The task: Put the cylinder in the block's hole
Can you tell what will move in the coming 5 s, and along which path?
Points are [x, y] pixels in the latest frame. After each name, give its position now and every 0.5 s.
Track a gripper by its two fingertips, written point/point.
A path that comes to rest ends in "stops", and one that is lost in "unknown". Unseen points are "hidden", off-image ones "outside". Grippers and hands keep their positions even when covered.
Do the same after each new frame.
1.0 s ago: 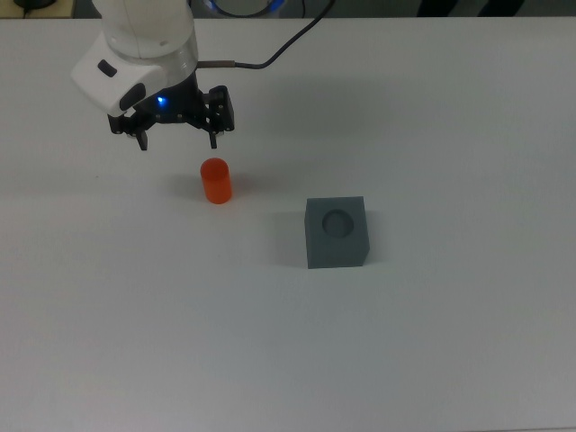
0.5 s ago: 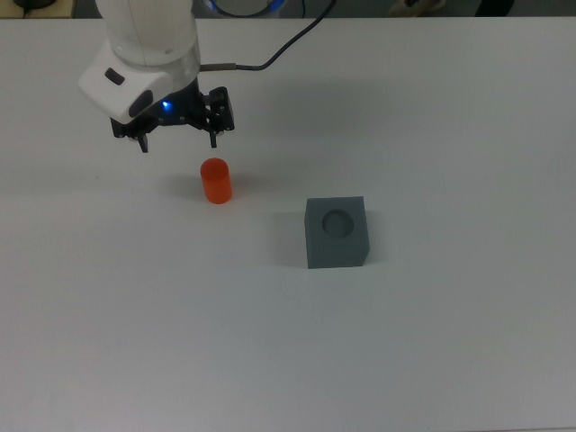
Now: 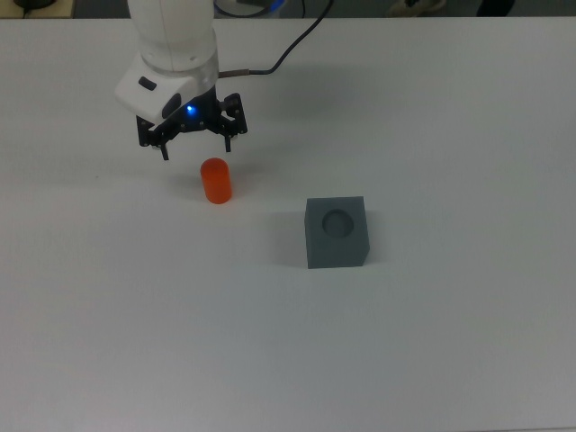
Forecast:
orange cylinder: [216, 181] [216, 181] [215, 182] [218, 187] [256, 166] [322, 187] [334, 202] [333, 211] [333, 212] [338, 212] [348, 211]
gripper: [169, 156]/[225, 149] [194, 175]/[245, 165] [201, 188]/[233, 181] [204, 192]/[232, 187] [240, 173]/[273, 167] [305, 194]/[337, 186] [317, 210]/[349, 202] [317, 215]/[350, 206] [302, 215]/[359, 201] [325, 214]/[356, 205] [337, 212]/[368, 202]

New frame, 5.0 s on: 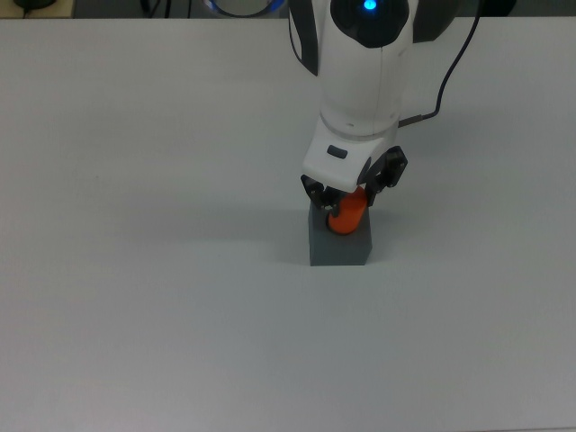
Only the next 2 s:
gripper: [337, 212]/[368, 202] [336, 212]/[367, 202] [307, 211]/[365, 196] [210, 158]/[272, 149] [166, 154]/[229, 147]

